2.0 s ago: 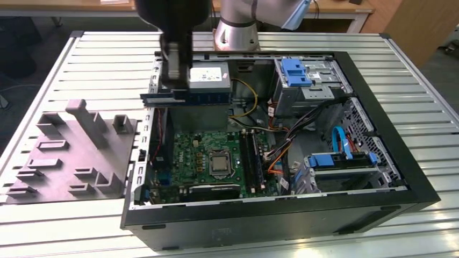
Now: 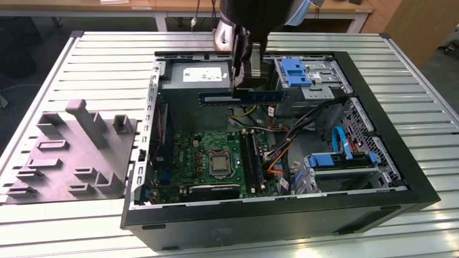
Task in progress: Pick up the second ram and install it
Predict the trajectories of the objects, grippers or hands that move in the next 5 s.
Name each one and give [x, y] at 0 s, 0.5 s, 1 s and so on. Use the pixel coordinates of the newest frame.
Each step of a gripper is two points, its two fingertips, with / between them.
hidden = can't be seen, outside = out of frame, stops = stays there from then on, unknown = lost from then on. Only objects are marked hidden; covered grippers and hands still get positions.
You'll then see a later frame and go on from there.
blue RAM stick: [242, 97] [241, 100] [241, 103] [241, 105] [241, 107] [240, 110] [240, 113] [240, 116] [239, 117] [238, 119] [237, 123]
gripper: [239, 100]/[239, 101] [239, 100]/[239, 101] [239, 104]/[239, 105] [239, 108]/[239, 109] [239, 110]/[239, 111] [239, 112]/[239, 113] [238, 115]/[239, 116] [238, 119]/[238, 119] [238, 119]/[238, 120] [237, 122]/[237, 123] [236, 125]/[236, 126]

